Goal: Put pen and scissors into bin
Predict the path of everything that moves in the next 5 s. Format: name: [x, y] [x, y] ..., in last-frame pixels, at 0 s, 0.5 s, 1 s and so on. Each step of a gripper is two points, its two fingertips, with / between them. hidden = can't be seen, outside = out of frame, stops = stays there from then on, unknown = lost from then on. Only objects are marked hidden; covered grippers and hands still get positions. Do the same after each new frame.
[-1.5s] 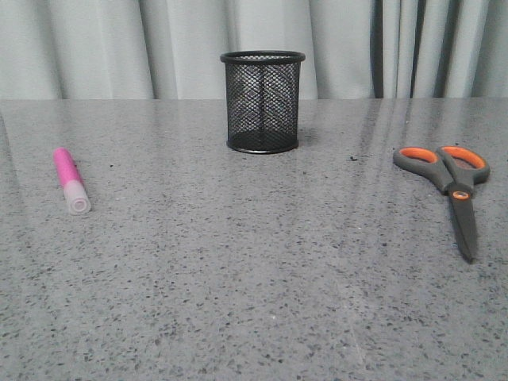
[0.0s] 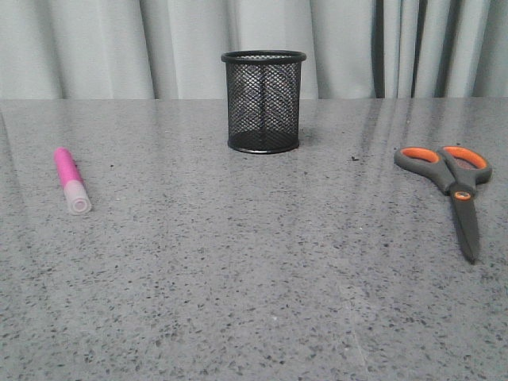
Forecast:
pink pen: [71, 180] [71, 180] [71, 180] [71, 180] [72, 181] [75, 184] hidden [256, 29] [267, 64] [258, 87] [258, 87]
robot's left gripper: outside outside outside [35, 128]/[72, 115] [64, 164]/[98, 151] [89, 162]/[98, 159] outside outside [246, 6]/outside outside outside
robot's right gripper: outside outside outside outside outside outside outside outside outside outside [444, 99]/[506, 107]

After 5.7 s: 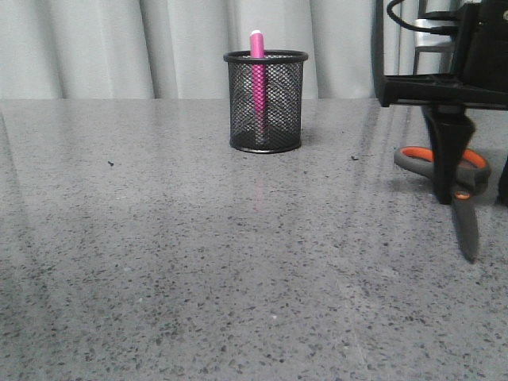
pink pen: [258, 87] [258, 87] [258, 87] [261, 88] [267, 89] [271, 89] stops
grey and orange scissors: [452, 184] [415, 149] hidden [259, 52] [256, 52] stops
robot's right gripper: [445, 196]/[502, 199] [421, 163]/[441, 163] outside [250, 34]/[264, 34] [239, 19]/[279, 18] outside outside stops

